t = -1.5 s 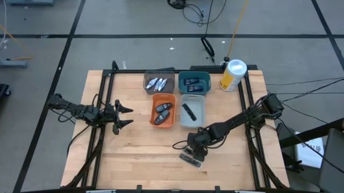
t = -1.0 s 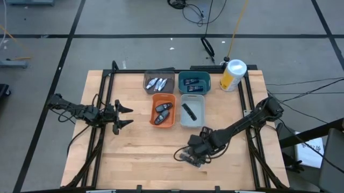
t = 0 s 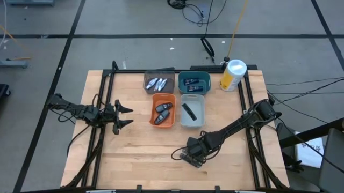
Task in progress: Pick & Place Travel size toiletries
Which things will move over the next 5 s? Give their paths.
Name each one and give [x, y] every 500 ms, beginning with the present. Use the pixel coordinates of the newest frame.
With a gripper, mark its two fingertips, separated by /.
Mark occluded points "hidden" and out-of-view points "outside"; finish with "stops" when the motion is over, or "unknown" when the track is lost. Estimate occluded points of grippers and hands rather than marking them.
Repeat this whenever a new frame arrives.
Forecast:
clear-wrapped toiletry packet: [192, 154] [192, 152] [191, 151] [191, 149] [191, 149] hidden [191, 147] [190, 145] [189, 135] [190, 121] [191, 110]
robot's right gripper: [197, 151]/[199, 146] [199, 147]/[199, 147] [194, 142]/[194, 142] [187, 150]/[187, 143] [190, 148]/[190, 139] [190, 144]/[190, 142] [189, 143]/[189, 143] [185, 145]/[185, 144] [183, 135]/[183, 135] [181, 118]/[181, 118] [188, 107]/[188, 107]

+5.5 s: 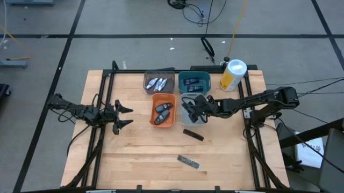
robot's right gripper: [192, 106]/[192, 106] [192, 106]/[192, 106] [187, 107]/[189, 104] [176, 123]/[176, 119] [180, 144]/[179, 138] [183, 152]/[181, 147] [184, 156]/[184, 146] [188, 166]/[188, 158] [190, 166]/[191, 159] [195, 160]/[195, 156] [193, 159]/[193, 159]

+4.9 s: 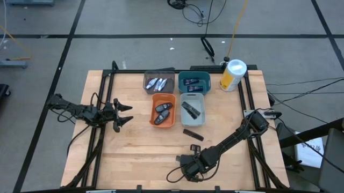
clear-wrapped toiletry packet: [187, 162] [187, 154] [184, 148] [186, 136] [188, 123] [191, 111] [191, 115] stops
black folding comb: [193, 135] [193, 135] [193, 135] [193, 135] [193, 135] [193, 135] [193, 135] [193, 135] [193, 135] [192, 138] [191, 144]
robot's left gripper: [133, 108]/[134, 117] [133, 108]/[134, 117] [133, 108]/[134, 117] [133, 108]/[134, 117] [133, 108]/[134, 117] [133, 108]/[134, 117] [133, 108]/[134, 117] [133, 109]/[134, 118] [135, 110]/[136, 119] [145, 118]/[146, 128] [156, 130]/[158, 139]
robot's right gripper: [194, 159]/[194, 159] [188, 157]/[188, 157] [185, 152]/[185, 152] [184, 132]/[184, 132] [189, 110]/[189, 110] [194, 109]/[194, 109] [190, 110]/[192, 108] [182, 123]/[183, 117] [194, 139]/[195, 133] [197, 141]/[198, 136] [195, 153]/[195, 148]

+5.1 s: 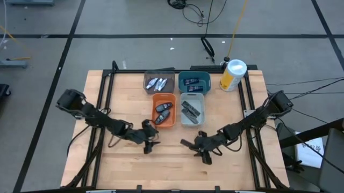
black folding comb: [191, 146] [191, 146] [190, 148] [189, 149] [188, 150] stops
robot's left gripper: [159, 132]/[160, 142] [173, 139]/[173, 149] [174, 142]/[175, 152] [177, 141]/[178, 151] [179, 144]/[178, 154] [183, 141]/[181, 151] [183, 148]/[181, 157] [181, 152]/[178, 161] [181, 155]/[178, 163] [181, 150]/[181, 158] [177, 141]/[178, 150]
robot's right gripper: [194, 155]/[193, 150] [191, 159]/[190, 153] [195, 152]/[195, 146] [193, 156]/[193, 148] [190, 157]/[190, 148] [192, 153]/[193, 144] [197, 149]/[198, 141] [196, 147]/[197, 139] [196, 146]/[196, 139] stops

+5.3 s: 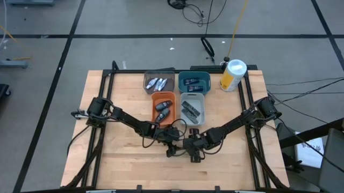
black folding comb: [185, 148] [189, 144] [192, 139] [191, 123] [191, 111] [191, 112] [191, 114] stops
robot's left gripper: [177, 140]/[179, 149] [178, 140]/[179, 149] [175, 135]/[176, 145] [177, 135]/[178, 145] [179, 136]/[179, 146] [179, 136]/[179, 146] [179, 136]/[179, 146] [164, 127]/[163, 138] [133, 106]/[135, 117] [129, 110]/[130, 121] [131, 114]/[131, 124]
robot's right gripper: [194, 146]/[194, 139] [192, 143]/[192, 143] [190, 139]/[190, 139] [189, 114]/[189, 114] [193, 108]/[193, 107] [191, 109]/[193, 106] [189, 109]/[194, 104] [190, 108]/[192, 101] [213, 118]/[210, 109] [224, 116]/[221, 107] [220, 119]/[218, 109]

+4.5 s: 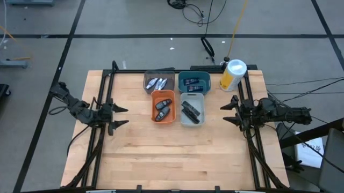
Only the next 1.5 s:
robot's right gripper: [224, 116]/[221, 107] [220, 119]/[218, 109] [217, 123]/[215, 114] [216, 124]/[214, 114]

